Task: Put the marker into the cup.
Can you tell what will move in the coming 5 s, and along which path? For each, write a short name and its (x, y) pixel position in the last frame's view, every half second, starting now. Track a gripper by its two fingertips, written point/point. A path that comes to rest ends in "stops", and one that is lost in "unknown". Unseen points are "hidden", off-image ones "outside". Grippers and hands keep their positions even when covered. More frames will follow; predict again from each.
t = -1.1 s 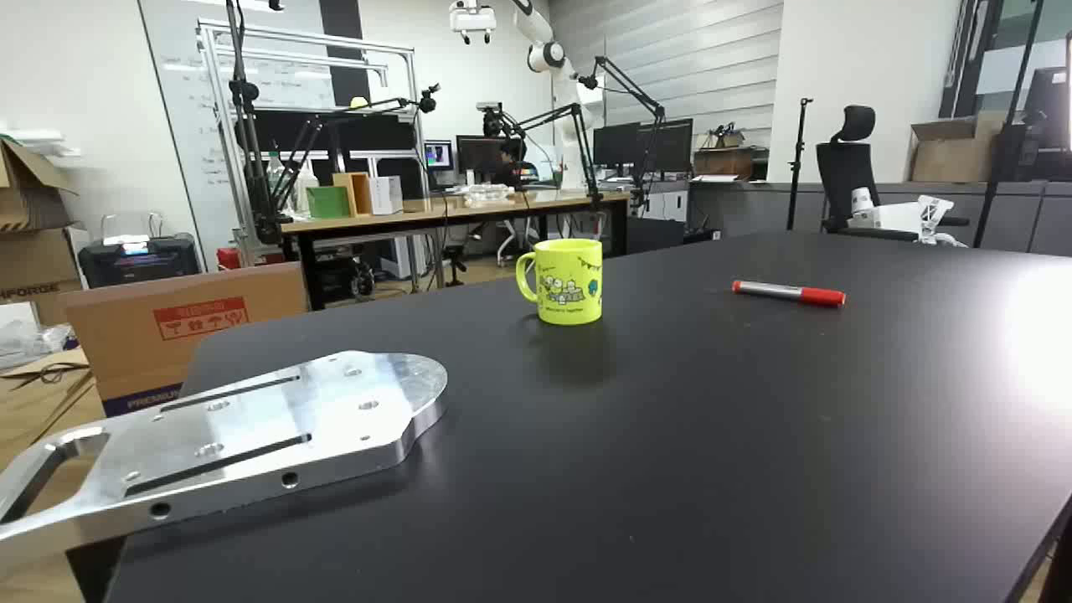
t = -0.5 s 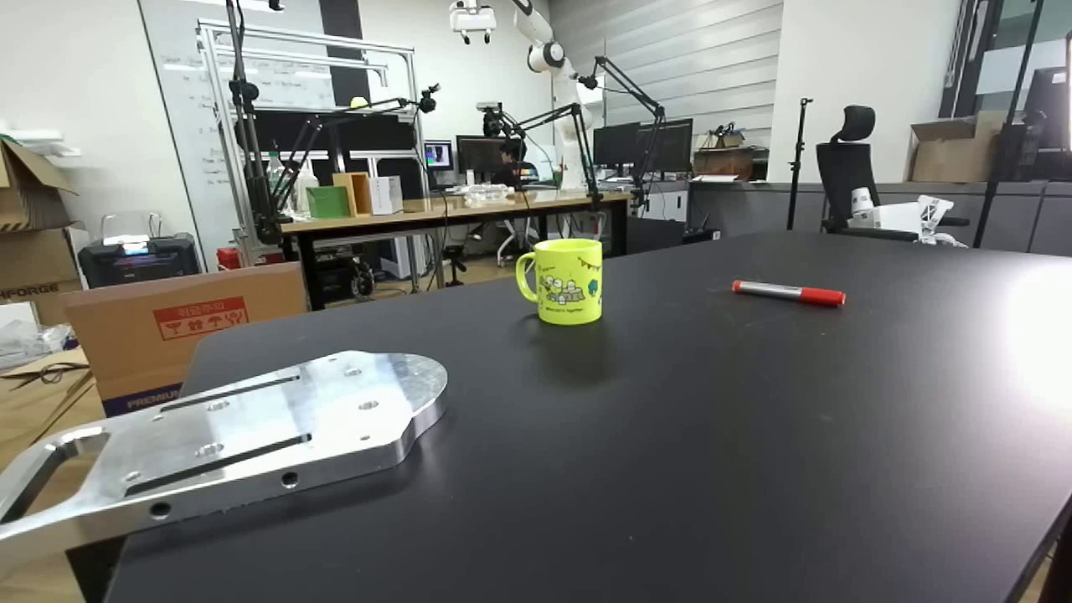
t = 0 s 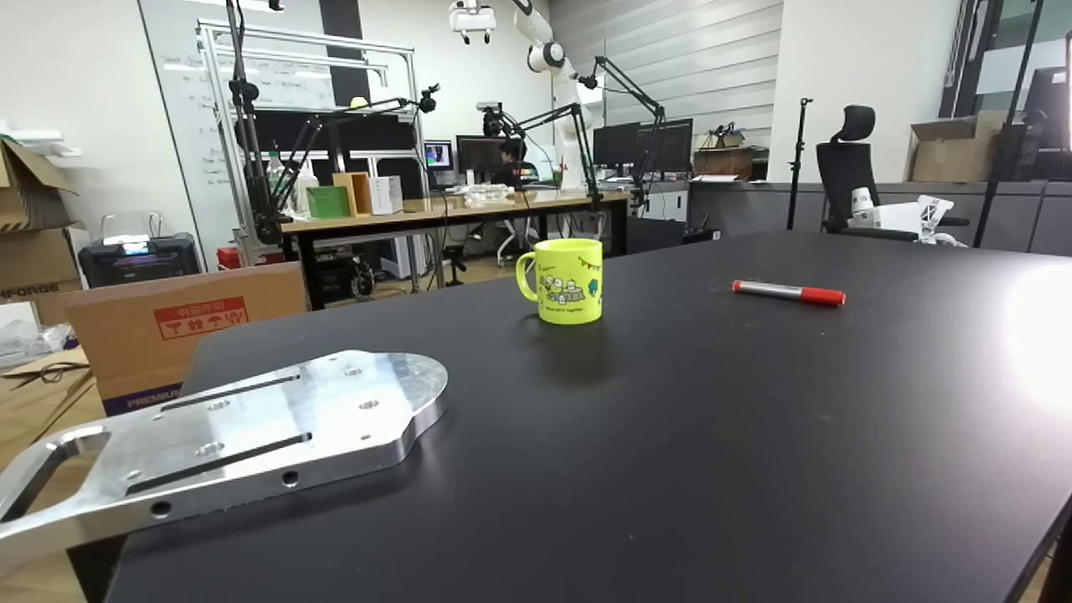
red-capped marker: (789, 293) (789, 293) (789, 293) (789, 293) (789, 293) (789, 293) (789, 293) (793, 289) (806, 276) (761, 213) (681, 162)
gripper: outside outside (905, 89)/(886, 81) (902, 89)/(883, 81) (855, 134)/(831, 133) (806, 219)/(787, 227) (814, 277)/(796, 295) (815, 293)/(800, 301) (834, 285)/(823, 288) (781, 211)/(766, 208) (695, 158)/(678, 154)

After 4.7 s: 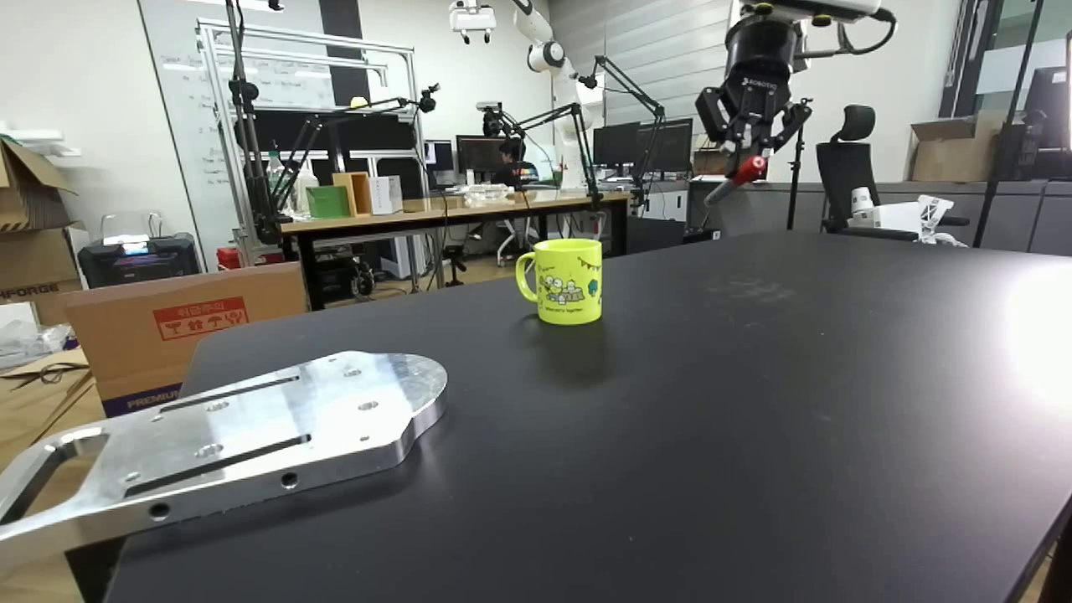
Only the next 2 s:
red-capped marker: (735, 181) (633, 145) (592, 174) (571, 219) (566, 268)
gripper: (751, 182)/(735, 179) (644, 136)/(627, 131) (584, 151)/(569, 146) (576, 197)/(562, 192) (577, 195)/(546, 182)

